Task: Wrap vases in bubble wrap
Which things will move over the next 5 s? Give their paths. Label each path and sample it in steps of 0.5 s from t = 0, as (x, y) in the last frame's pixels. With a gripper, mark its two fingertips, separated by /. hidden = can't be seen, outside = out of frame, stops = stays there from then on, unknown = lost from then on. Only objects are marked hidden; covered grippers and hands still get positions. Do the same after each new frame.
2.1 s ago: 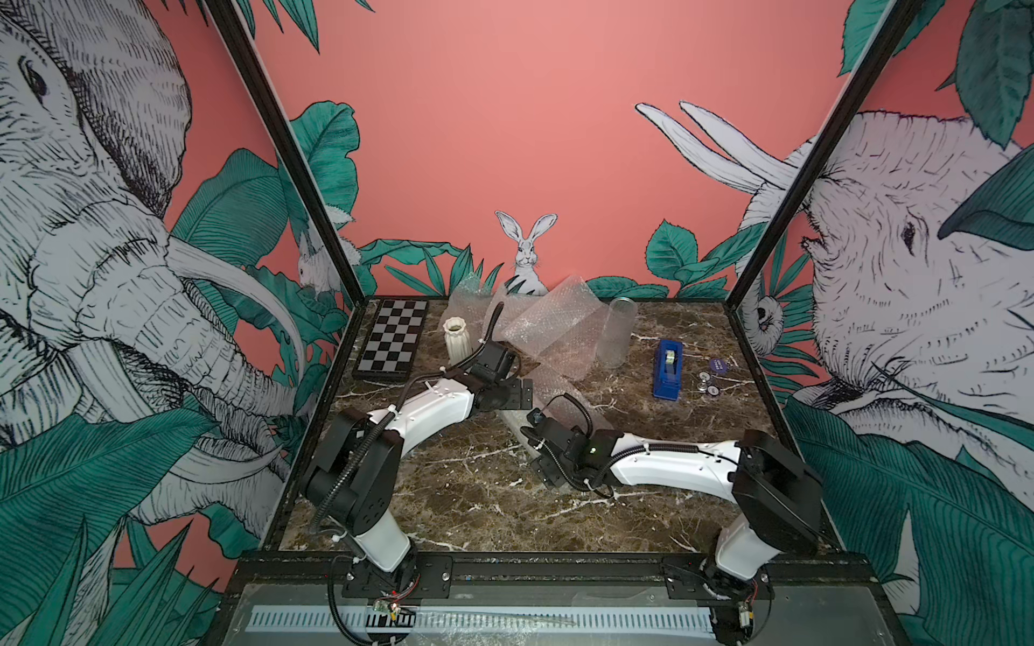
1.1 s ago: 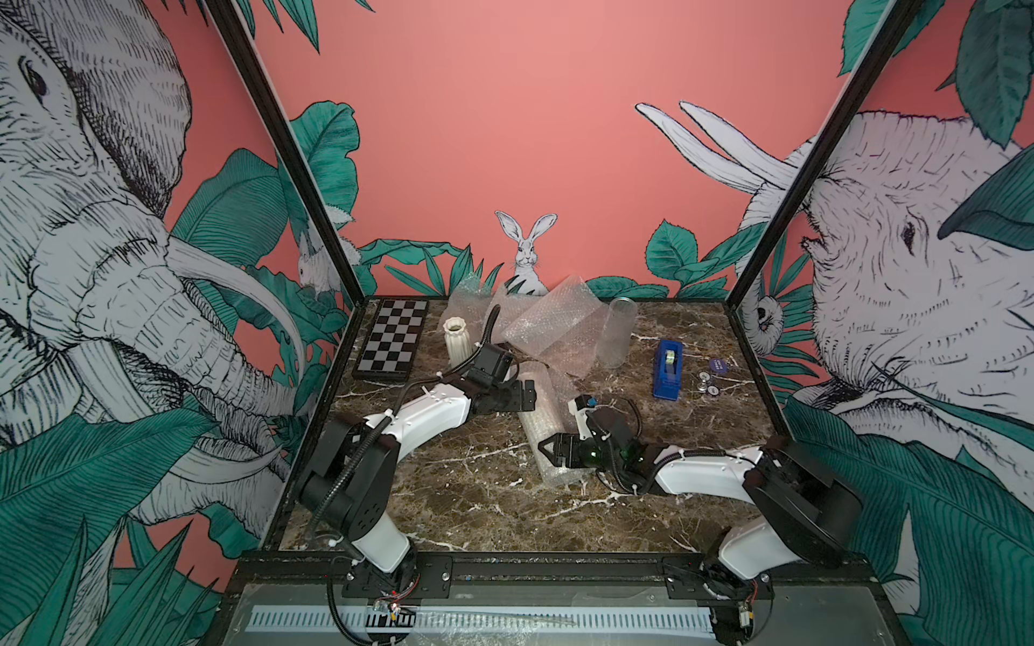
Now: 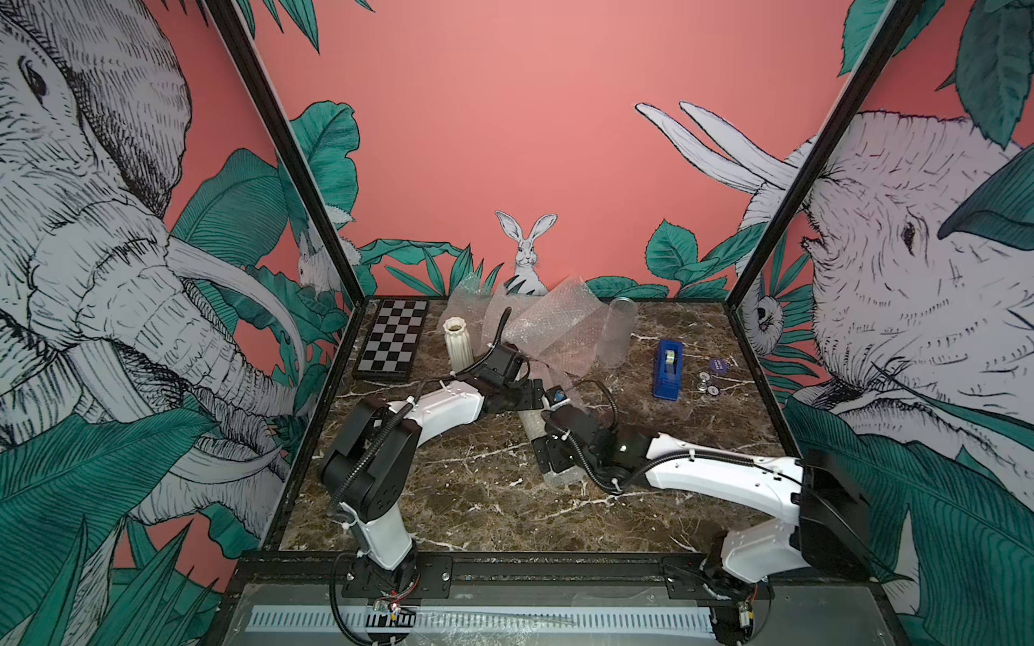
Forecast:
bubble-wrapped vase: (551, 423) (551, 423) (549, 424) (548, 425) (546, 425) (549, 426) (549, 426) (545, 426) (537, 427) (530, 428) (527, 428)
robot's right gripper: (535, 443)/(570, 430) (538, 458)/(569, 441) (545, 451)/(573, 445) (539, 444)/(561, 446) (548, 440)/(575, 440) (573, 409)/(587, 413) (560, 413)/(565, 415) (555, 409)/(555, 409) (546, 409)/(546, 409) (540, 408)/(540, 408) (534, 407)/(534, 406)

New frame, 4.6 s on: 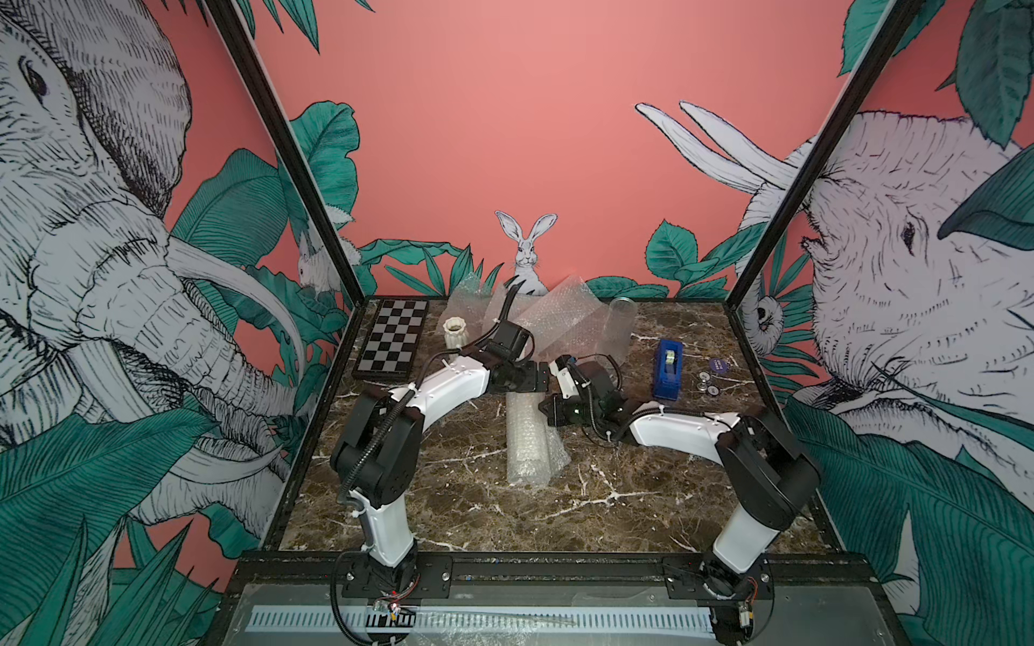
robot's right gripper: (539, 407)/(539, 407) (534, 407)/(534, 407) (536, 407)/(548, 405) (629, 359)/(644, 363) (673, 359)/(682, 366) (671, 364)/(677, 370) (666, 365)/(670, 369) (668, 366)/(668, 366) (677, 361)/(677, 361) (674, 395)/(674, 395) (661, 399)/(661, 399)

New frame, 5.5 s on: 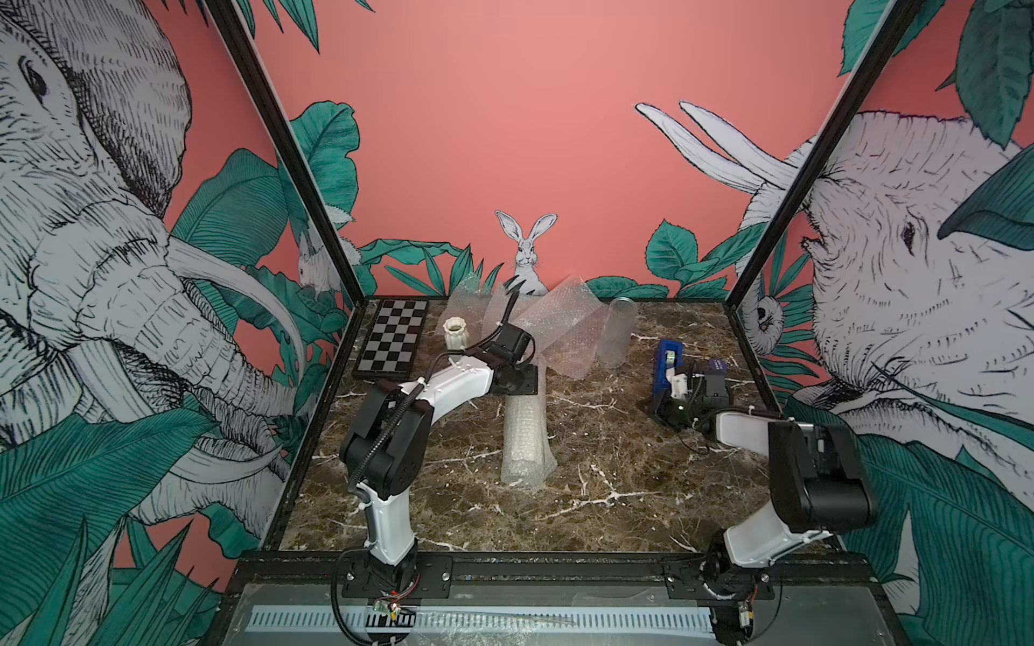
robot's right gripper: (638, 405)/(638, 405) (569, 422)/(569, 422) (545, 431)/(545, 431) (538, 429)/(538, 429) (531, 425)/(534, 423) (527, 421)/(533, 417) (525, 421)/(532, 417) (528, 427)/(536, 422) (527, 426)/(538, 421) (532, 428)/(541, 424) (538, 431)/(543, 427)

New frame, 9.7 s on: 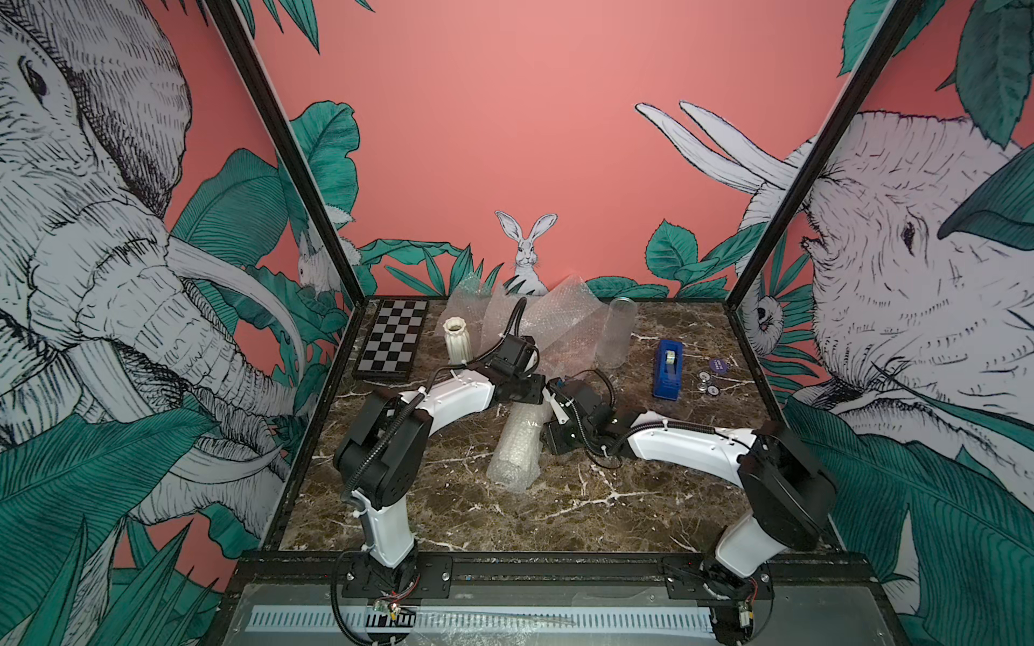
robot's right gripper: (540, 437)/(554, 432) (541, 433)/(558, 428) (540, 431)/(560, 425) (545, 429)/(561, 426) (539, 429)/(555, 426) (541, 426)/(553, 423) (541, 419)/(558, 416) (542, 425)/(555, 422) (547, 425)/(558, 422) (540, 420)/(556, 416) (519, 426)/(547, 419)

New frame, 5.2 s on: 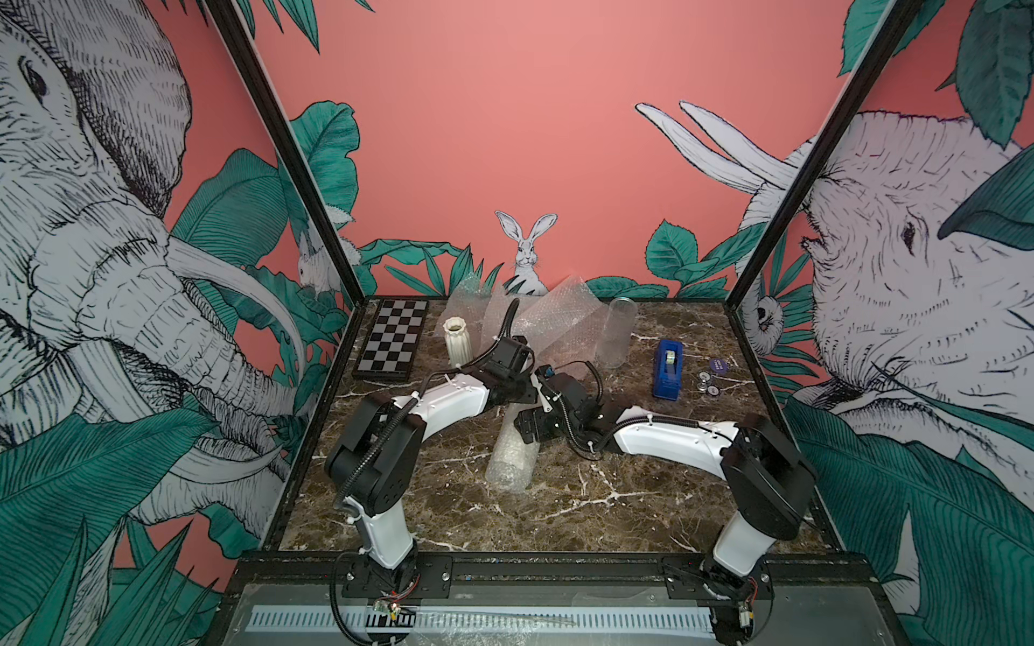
bubble-wrapped vase: (519, 434) (519, 434) (521, 436) (502, 451) (450, 453) (405, 453) (412, 448) stops
robot's left gripper: (523, 390)/(540, 391) (523, 391)/(539, 391) (521, 393)/(538, 395) (501, 408)/(518, 410) (448, 413)/(467, 409) (401, 422)/(421, 412) (385, 414)/(421, 398) (420, 386)/(460, 379) (451, 398)/(490, 398) stops
robot's right gripper: (515, 423)/(545, 417) (514, 420)/(546, 414) (559, 416)/(592, 410) (531, 449)/(559, 441) (471, 446)/(496, 436) (424, 446)/(450, 432) (480, 403)/(509, 386) (567, 372)/(599, 364) (551, 364)/(577, 358) (558, 376)/(579, 369) (569, 379)/(570, 379)

